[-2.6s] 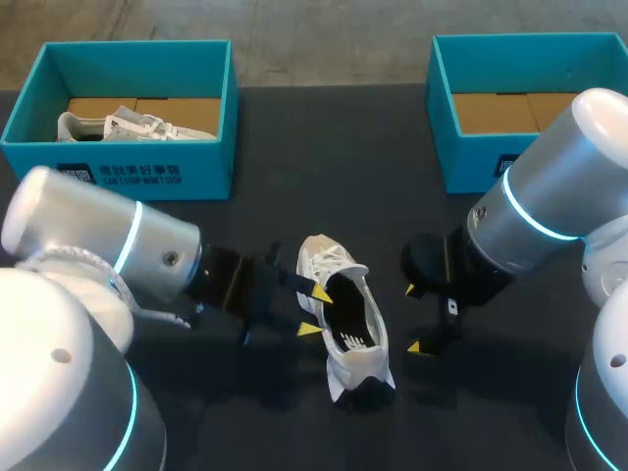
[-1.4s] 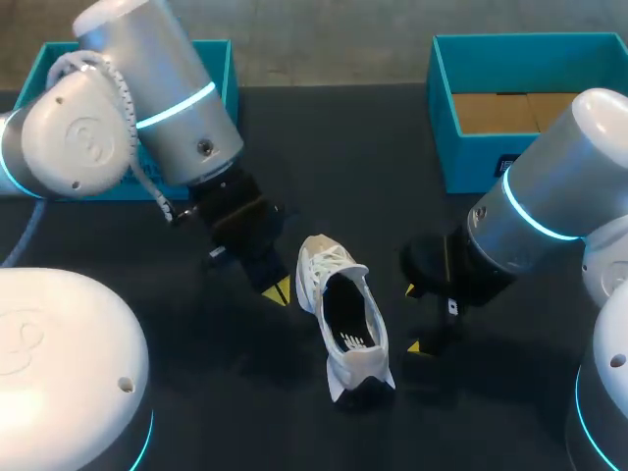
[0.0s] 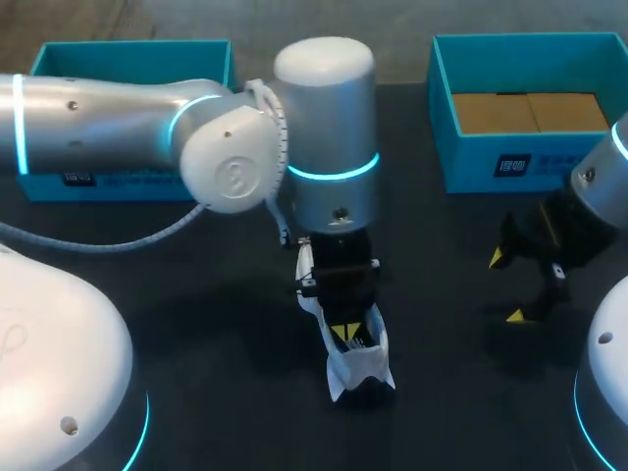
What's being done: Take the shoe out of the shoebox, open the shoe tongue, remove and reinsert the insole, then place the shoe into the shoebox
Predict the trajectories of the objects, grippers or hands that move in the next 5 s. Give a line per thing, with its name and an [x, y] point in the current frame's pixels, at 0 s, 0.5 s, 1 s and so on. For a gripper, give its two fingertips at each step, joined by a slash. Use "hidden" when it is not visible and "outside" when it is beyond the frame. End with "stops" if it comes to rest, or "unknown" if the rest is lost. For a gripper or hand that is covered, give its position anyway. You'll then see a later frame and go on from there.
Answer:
robot's left gripper: [346, 335]/[345, 335] [347, 345]/[347, 345] [347, 361]/[347, 361] [353, 364]/[352, 364] [364, 366]/[364, 366] [361, 369]/[360, 369] [358, 360]/[358, 360] [358, 365]/[357, 365] [362, 354]/[361, 354] [352, 330]/[351, 330] [360, 321]/[350, 323]

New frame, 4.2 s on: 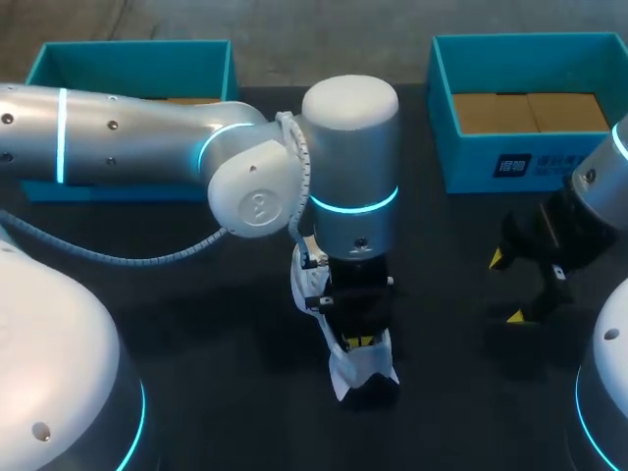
robot's left gripper: [359, 345]/[359, 346] [351, 325]/[350, 325] [366, 316]/[342, 321] [364, 310]/[323, 322] [359, 307]/[318, 323] [362, 295]/[313, 316] [362, 294]/[310, 313] [361, 294]/[309, 311] [364, 282]/[312, 299] [359, 267]/[308, 286] [342, 263]/[315, 274]

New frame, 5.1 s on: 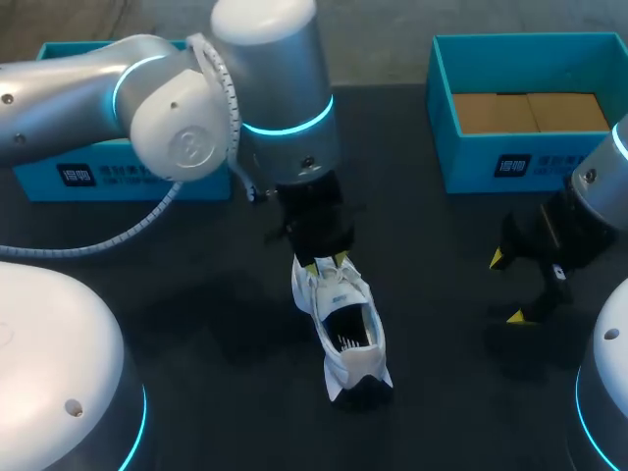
robot's left gripper: [335, 264]/[316, 271] [345, 294]/[328, 300] [352, 292]/[333, 298] [359, 290]/[337, 299] [351, 274]/[312, 300] [369, 275]/[328, 313] [353, 275]/[338, 327] [351, 298]/[363, 351] [352, 328]/[372, 378] [357, 340]/[373, 381] [363, 356]/[375, 384]

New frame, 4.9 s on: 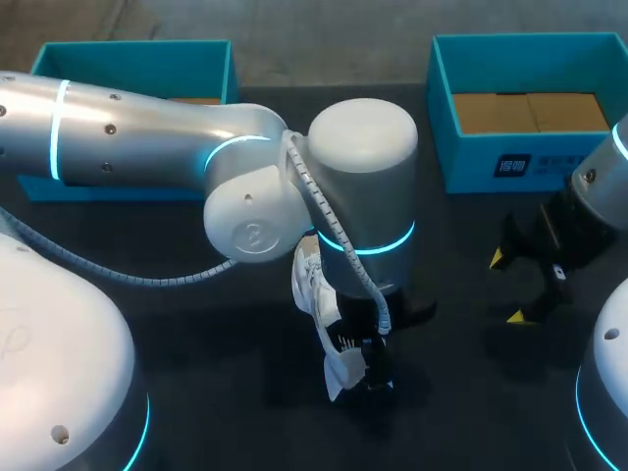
white and beige sneaker: [341, 318] [341, 318] [341, 318] [335, 310] [333, 288] [326, 238] [310, 191] [300, 177] [272, 143] [243, 110] [203, 80]
robot's left gripper: [362, 352]/[376, 384] [362, 364]/[374, 388] [362, 374]/[373, 394] [363, 379]/[367, 387] [356, 365]/[359, 372] [337, 313]/[338, 320] [315, 253]/[316, 259] [310, 251]/[311, 257] [273, 205]/[272, 211] [236, 168]/[234, 174] [157, 109]/[156, 114]

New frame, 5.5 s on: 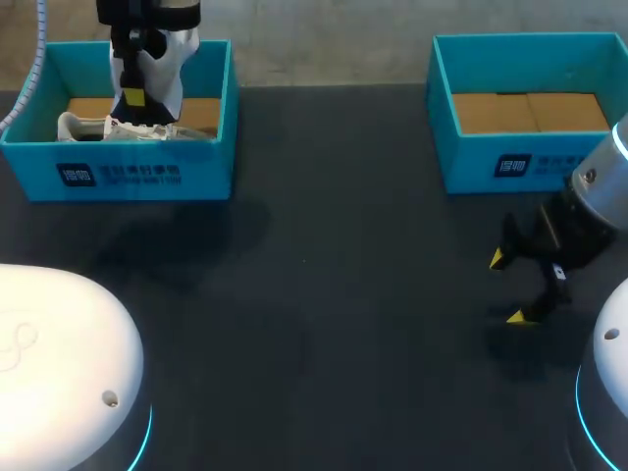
white and beige sneaker: [154, 52] [93, 31] [67, 16] [70, 14] [75, 16] [80, 26] [86, 37] [91, 48] [100, 53] [110, 57] [120, 60]
robot's left gripper: [138, 99]/[137, 104] [65, 69]/[64, 74] [27, 39]/[24, 43] [15, 37]/[9, 40] [9, 41]/[1, 44] outside outside [4, 42]/outside [15, 45]/[7, 44] [24, 48]/[17, 46] [41, 55]/[33, 54]

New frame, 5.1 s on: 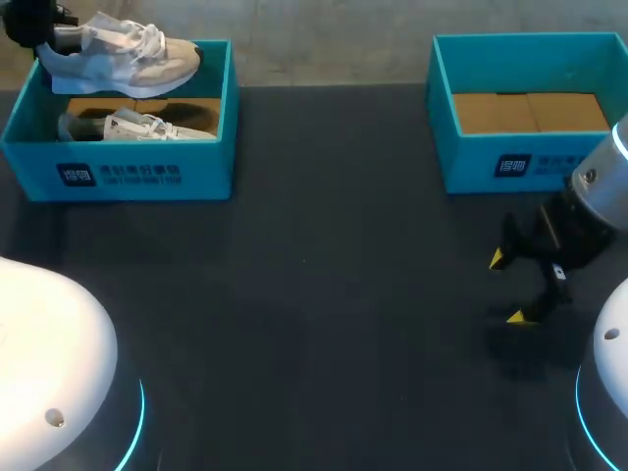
white and beige sneaker: [122, 61] [125, 68] [130, 75] [137, 84] [141, 92] [144, 96] stops
robot's left gripper: [42, 56]/[34, 55] [48, 63]/[40, 63] [55, 74]/[47, 73] [64, 81]/[57, 80] [70, 93]/[63, 92] [74, 99]/[67, 98] [81, 97]/[69, 96] [99, 90]/[62, 88] [99, 72]/[56, 72] [87, 61]/[40, 62] [68, 72]/[18, 72]

